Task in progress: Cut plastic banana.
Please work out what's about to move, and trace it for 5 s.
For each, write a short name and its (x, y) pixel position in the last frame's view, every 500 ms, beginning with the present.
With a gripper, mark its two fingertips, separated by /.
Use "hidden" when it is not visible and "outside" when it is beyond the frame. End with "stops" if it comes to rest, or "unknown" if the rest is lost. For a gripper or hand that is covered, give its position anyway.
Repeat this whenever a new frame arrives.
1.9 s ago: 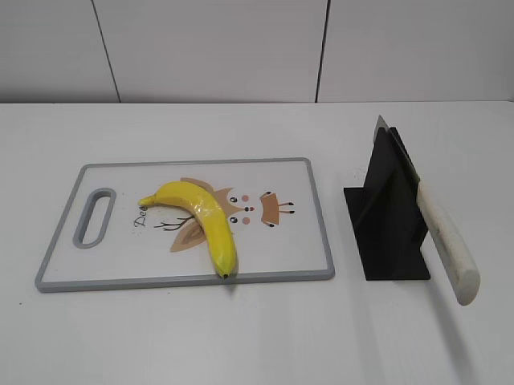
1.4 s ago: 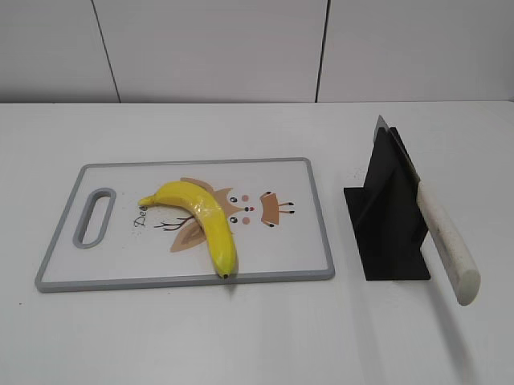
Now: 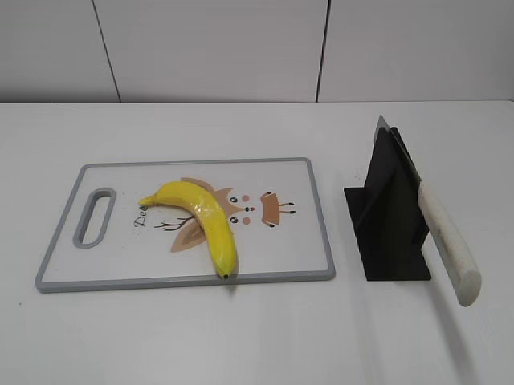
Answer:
white-handled kitchen knife: (420, 198) (420, 198) (420, 198) (420, 198) (428, 189) (448, 148) (426, 111) (380, 78) (326, 93) (270, 105) (240, 113)
robot's left gripper: outside outside outside outside outside outside outside outside outside (127, 69)/(124, 120) (160, 104)/(157, 138)
robot's right gripper: outside (471, 242)/outside (422, 261)/(474, 257) (427, 273)/(453, 271) (437, 262)/(455, 262) (467, 221)/(486, 221) (469, 157)/(484, 149) (445, 128)/(454, 116) (397, 126)/(399, 113) (349, 137)/(347, 125) (312, 133)/(310, 122)

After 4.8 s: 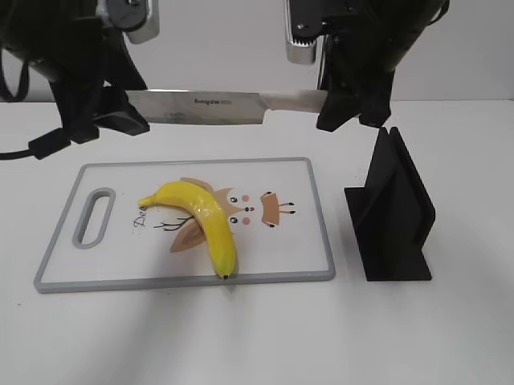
white-handled kitchen knife: (245, 106) (235, 121) (231, 125) (234, 144) (240, 173) (241, 183) (234, 156) (228, 130) (222, 110) (224, 104) (245, 66)
robot's left gripper: (152, 88)/(147, 133) (160, 112)/(158, 131) (155, 120)/(153, 134) (151, 126)/(151, 126) (161, 152)/(161, 152) (179, 205)/(179, 206) (176, 196)/(176, 196) (149, 131)/(149, 131) (142, 119)/(142, 122) (143, 46)/(155, 102) outside/(80, 28)
robot's right gripper: (322, 131)/(321, 119) (310, 142)/(308, 132) (310, 149)/(308, 139) (306, 150)/(305, 140) (304, 165)/(305, 154) (304, 220)/(305, 210) (303, 205)/(303, 194) (299, 139)/(298, 127) (298, 128)/(297, 116) (292, 125)/(292, 117) (299, 96)/(304, 89)

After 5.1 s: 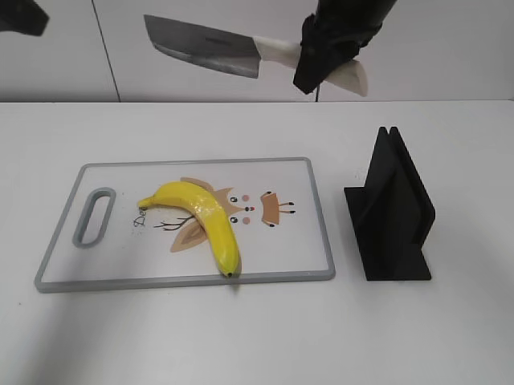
white-handled kitchen knife: (252, 55) (275, 65) (332, 98) (415, 116) (446, 139) (444, 135) (431, 155) (419, 174) (416, 184) stops
robot's left gripper: outside/(44, 27) outside outside outside outside stops
robot's right gripper: (300, 89)/(308, 83) (299, 93)/(311, 91) (348, 137)/(362, 136) (431, 154)/(449, 154) (456, 193)/(475, 193) (456, 186)/(474, 186) (440, 206)/(457, 206) (428, 224)/(445, 224) (402, 225)/(466, 225) (412, 186)/(479, 182) (512, 216)/outside

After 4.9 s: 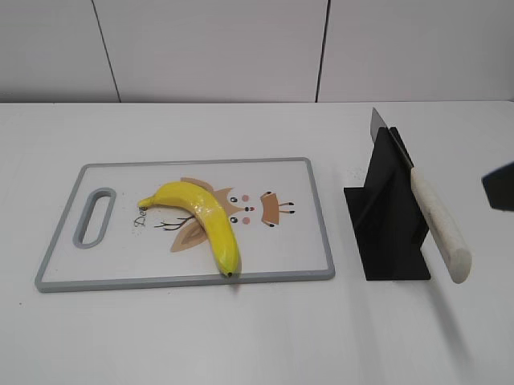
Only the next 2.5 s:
robot's right gripper: (495, 192)/outside outside outside stops

